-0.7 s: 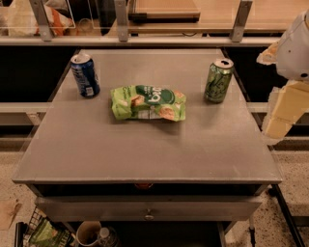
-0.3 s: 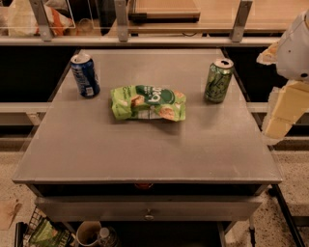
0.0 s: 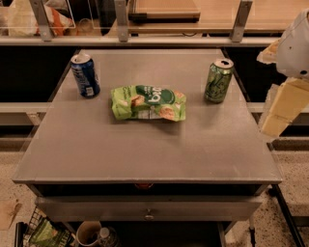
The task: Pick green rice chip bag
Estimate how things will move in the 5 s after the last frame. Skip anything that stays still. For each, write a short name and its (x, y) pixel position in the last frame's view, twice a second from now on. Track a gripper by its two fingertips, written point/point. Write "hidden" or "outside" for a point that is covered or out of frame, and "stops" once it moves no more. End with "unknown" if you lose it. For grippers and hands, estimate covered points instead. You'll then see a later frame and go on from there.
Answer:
robot gripper: (266, 137)/(259, 58) (242, 128)/(251, 57) (212, 125)/(233, 59) (196, 127)/(218, 61) (184, 125)/(207, 59) (174, 122)/(198, 61) (163, 124)/(187, 70) (156, 126)/(180, 74) (150, 128)/(173, 78) (147, 131)/(169, 84) (146, 130)/(165, 87)

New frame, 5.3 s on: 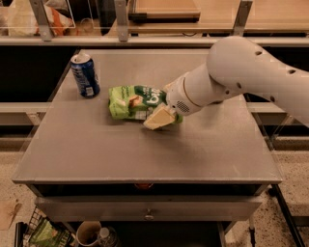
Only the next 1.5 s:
green rice chip bag: (146, 104) (144, 104) (148, 92) (151, 82)
robot gripper: (147, 125)/(162, 91) (149, 120)/(160, 94) (154, 105)/(164, 86) (158, 94)/(168, 77)

